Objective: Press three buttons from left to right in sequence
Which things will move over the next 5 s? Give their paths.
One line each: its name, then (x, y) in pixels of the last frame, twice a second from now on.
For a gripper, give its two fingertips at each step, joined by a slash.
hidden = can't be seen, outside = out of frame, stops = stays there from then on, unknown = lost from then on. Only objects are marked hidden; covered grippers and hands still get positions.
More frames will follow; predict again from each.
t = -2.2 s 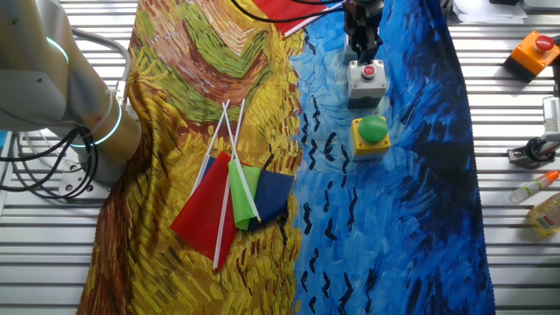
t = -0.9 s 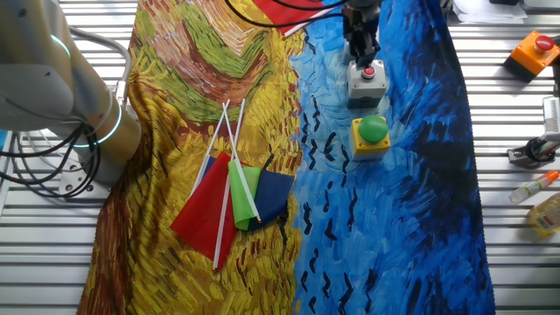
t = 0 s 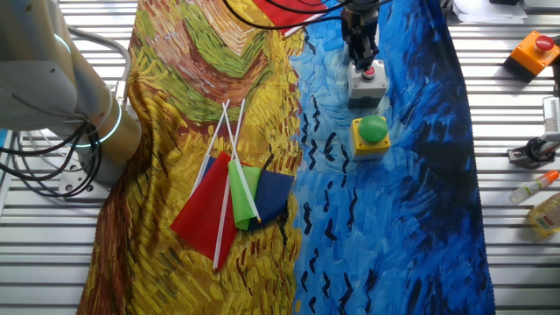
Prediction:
gripper: (353, 57)/(358, 71) (352, 57)/(358, 71) (353, 57)/(359, 71) (360, 55)/(366, 69) (360, 57)/(366, 71) (360, 56)/(366, 71) (362, 56)/(368, 70) (362, 57)/(367, 71) (361, 57)/(367, 71) (364, 55)/(370, 70) (366, 52)/(371, 66)

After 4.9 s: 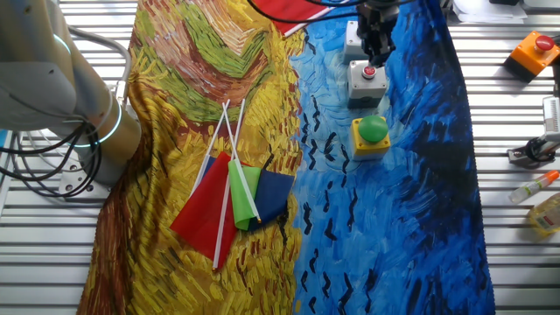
gripper: (365, 52)/(371, 66) (366, 47)/(372, 62) (363, 33)/(371, 54) (361, 27)/(367, 48) (361, 23)/(366, 45) (364, 23)/(369, 44) (366, 25)/(371, 47) (366, 29)/(371, 50) (365, 32)/(370, 53) stops

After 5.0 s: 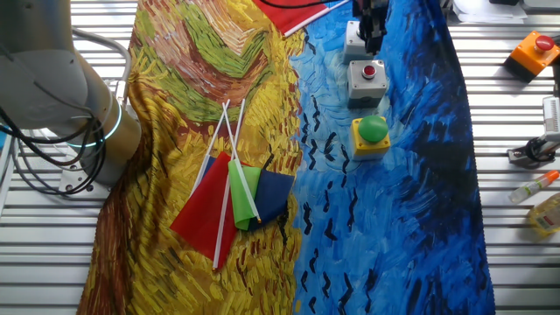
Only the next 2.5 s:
gripper: (364, 34)/(369, 55) (367, 31)/(373, 53) (374, 25)/(379, 46) (377, 18)/(382, 39) (379, 22)/(381, 31) (379, 29)/(379, 29)

